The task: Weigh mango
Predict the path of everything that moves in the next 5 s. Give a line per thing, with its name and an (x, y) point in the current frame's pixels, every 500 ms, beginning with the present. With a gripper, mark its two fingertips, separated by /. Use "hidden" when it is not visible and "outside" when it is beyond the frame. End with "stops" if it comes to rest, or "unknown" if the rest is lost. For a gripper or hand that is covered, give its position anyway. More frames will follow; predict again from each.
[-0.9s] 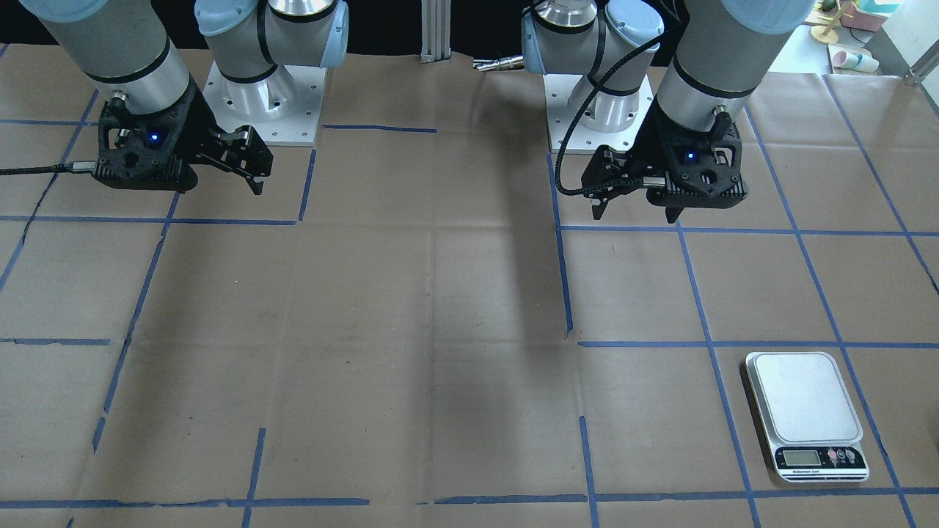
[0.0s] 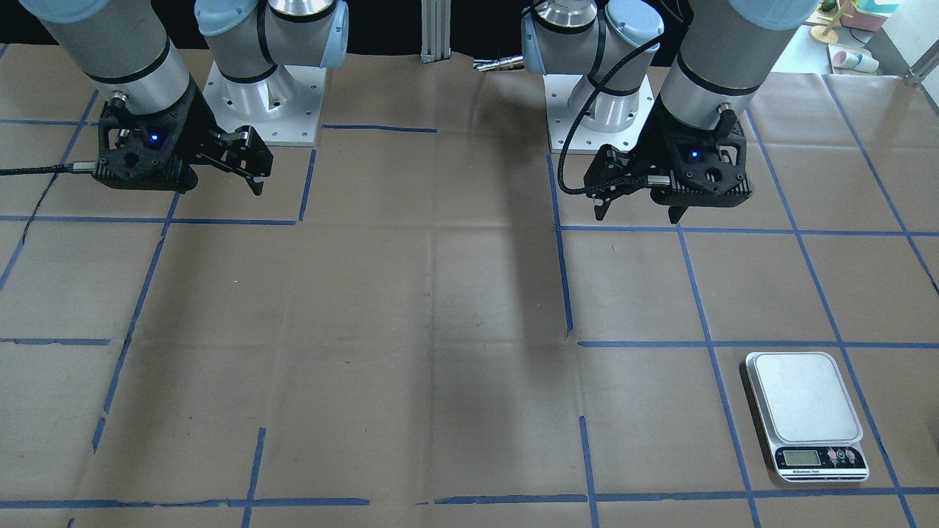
red-yellow mango: hidden hidden hidden hidden hidden hidden hidden hidden (933, 411) (896, 411) (829, 411)
robot's left gripper: (669, 220)/(602, 217) (759, 242)/(693, 241) (930, 313)/(866, 310) outside outside outside outside outside outside (891, 427)/(857, 430) (826, 424)/(794, 427)

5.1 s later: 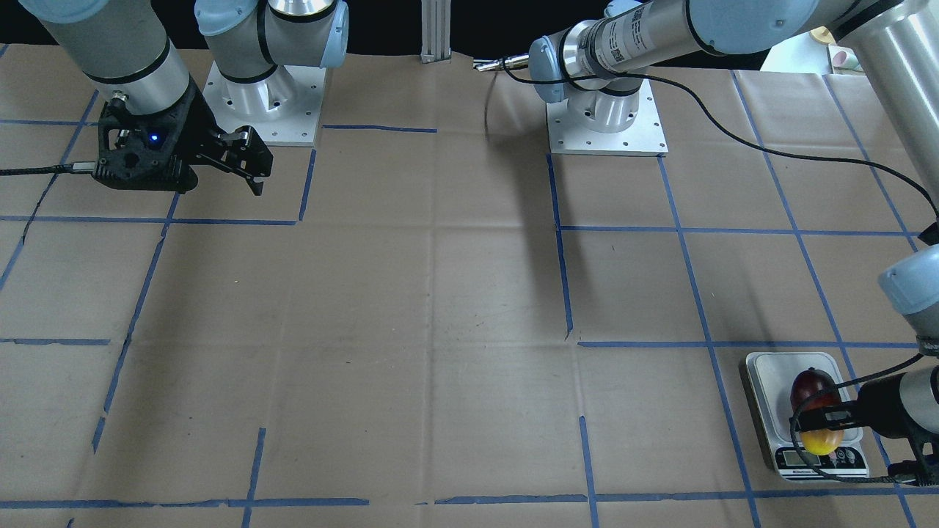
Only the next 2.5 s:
robot's left gripper: (825, 422)/(792, 426) (841, 413)/(798, 418) (888, 373)/(833, 385) (814, 301)/(753, 320) (678, 243)/(616, 255) (659, 229)/(596, 234)

